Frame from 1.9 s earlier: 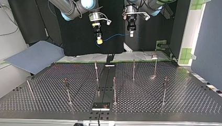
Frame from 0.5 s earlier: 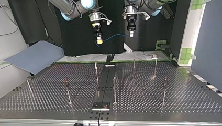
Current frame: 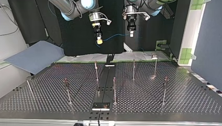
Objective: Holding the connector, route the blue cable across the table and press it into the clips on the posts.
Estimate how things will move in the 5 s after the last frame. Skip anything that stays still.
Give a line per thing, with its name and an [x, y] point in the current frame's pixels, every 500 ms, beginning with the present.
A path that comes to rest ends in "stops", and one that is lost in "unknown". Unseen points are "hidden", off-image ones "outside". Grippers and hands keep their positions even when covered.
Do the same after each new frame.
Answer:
blue cable with connector: [122, 35] [122, 35] [122, 35] [122, 35] [125, 34] [126, 33] [127, 33] [131, 35] [136, 38] [142, 41] [144, 44]
robot's left gripper: [131, 36] [131, 36] [131, 36] [131, 36] [131, 36] [131, 36] [133, 34] [136, 39] [142, 41] [151, 44] [154, 47]
robot's right gripper: [100, 42] [100, 42] [100, 42] [100, 42] [104, 39] [105, 34] [107, 38] [112, 44] [118, 49] [120, 53] [124, 57]

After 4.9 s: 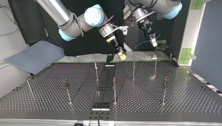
blue cable with connector: [144, 42] [145, 50] [148, 57] [153, 65] [157, 71] [158, 73] [158, 74] [157, 76] stops
robot's left gripper: [154, 45] [156, 52] [163, 61] [171, 70] [181, 80] [183, 85] [182, 88] [179, 89] [182, 93] [183, 89] [179, 83]
robot's right gripper: [123, 56] [126, 61] [130, 66] [133, 73] [135, 75] [134, 76] [133, 77] [131, 78] stops

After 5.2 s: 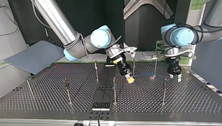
blue cable with connector: [157, 75] [157, 75] [157, 75] [157, 75] [157, 75] [157, 75] [157, 77] [157, 77] [156, 73] [154, 69] [152, 64]
robot's left gripper: [176, 79] [171, 69] [170, 72] [166, 71] [162, 75] [157, 80] [154, 84] [156, 84] [156, 83] [153, 73] [149, 65]
robot's right gripper: [131, 78] [131, 78] [129, 79] [129, 79] [129, 79] [129, 79] [129, 79] [129, 78] [128, 78] [126, 74] [122, 66]

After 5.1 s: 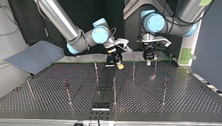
blue cable with connector: [152, 63] [150, 59] [149, 59] [148, 61] [148, 63] [147, 64] [147, 67] [147, 70] [147, 70] [147, 67] [146, 64]
robot's left gripper: [148, 64] [144, 56] [141, 55] [141, 59] [139, 63] [139, 63] [141, 71] [145, 74] [146, 72] [146, 67] [141, 62]
robot's right gripper: [121, 65] [119, 61] [119, 60] [117, 61] [115, 63] [114, 64] [111, 65] [109, 68] [108, 69] [106, 69] [106, 69]

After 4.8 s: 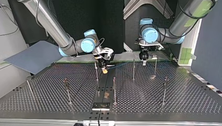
blue cable with connector: [146, 64] [145, 63] [144, 63] [144, 63] [143, 64] [142, 65] [142, 65] [142, 65] [142, 65] stops
robot's left gripper: [143, 63] [138, 61] [132, 60] [130, 61] [128, 65] [126, 67] [127, 67] [126, 67] [126, 68] [128, 67] [128, 69]
robot's right gripper: [106, 69] [106, 69] [106, 69] [106, 69] [106, 69] [106, 69] [106, 69] [106, 69] [105, 70] [102, 72] [100, 67]

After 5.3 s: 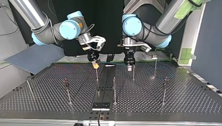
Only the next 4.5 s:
blue cable with connector: [140, 66] [139, 67] [139, 69] [138, 72] [137, 75] [136, 78] [136, 82] [135, 84] stops
robot's left gripper: [129, 70] [129, 71] [130, 73] [130, 78] [129, 84] [128, 88] [126, 92] [128, 98] [130, 96] [129, 91]
robot's right gripper: [97, 64] [91, 66] [92, 68] [89, 74] [88, 76] [87, 79] [84, 83] [81, 86] stops

